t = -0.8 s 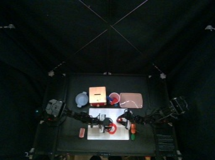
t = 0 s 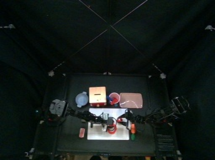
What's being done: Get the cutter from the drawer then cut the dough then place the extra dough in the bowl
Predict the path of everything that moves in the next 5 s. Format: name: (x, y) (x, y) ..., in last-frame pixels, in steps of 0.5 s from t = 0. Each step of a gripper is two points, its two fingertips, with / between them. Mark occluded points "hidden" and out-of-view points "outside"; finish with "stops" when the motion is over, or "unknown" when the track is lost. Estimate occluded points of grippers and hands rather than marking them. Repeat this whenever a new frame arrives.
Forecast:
red dough ring: (112, 129) (112, 129) (111, 129) (98, 114) (89, 106) (80, 98) (80, 98) (80, 99) (80, 99) (82, 97) (82, 97)
left gripper: (113, 127)/(113, 125) (113, 127)/(113, 125) (111, 126)/(111, 125) (98, 113)/(98, 112) (89, 105)/(89, 104) (80, 97)/(79, 96) (80, 99)/(80, 98) (81, 101)/(81, 100) (81, 101)/(81, 100) (82, 101)/(80, 96) (81, 101)/(79, 95)

